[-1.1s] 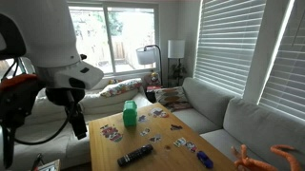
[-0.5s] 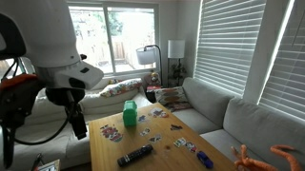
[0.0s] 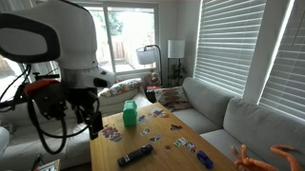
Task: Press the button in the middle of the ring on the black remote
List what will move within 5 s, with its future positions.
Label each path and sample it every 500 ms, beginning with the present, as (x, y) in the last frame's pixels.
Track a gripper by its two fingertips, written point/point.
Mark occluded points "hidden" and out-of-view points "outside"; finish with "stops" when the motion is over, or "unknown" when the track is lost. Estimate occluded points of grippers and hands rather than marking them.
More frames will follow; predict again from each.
gripper: (93, 139)/(82, 124) (125, 137)/(105, 131) (137, 135)/(115, 132) (138, 134)/(117, 131) (137, 137)/(120, 136) (134, 142)/(129, 142) (135, 142)/(135, 142) (138, 145)/(138, 145) (141, 147)/(141, 147) stops

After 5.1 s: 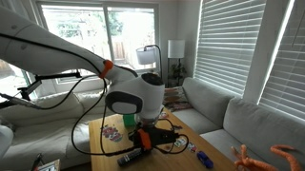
gripper: (143, 147)/(142, 147) (143, 147)/(142, 147) (142, 147)/(142, 147) (142, 147)/(142, 147) (143, 147)/(142, 147) (143, 143)/(142, 143) (143, 133)/(132, 135) (143, 122)/(122, 122) (141, 116)/(120, 112) (142, 113)/(124, 105) (141, 116)/(127, 105)

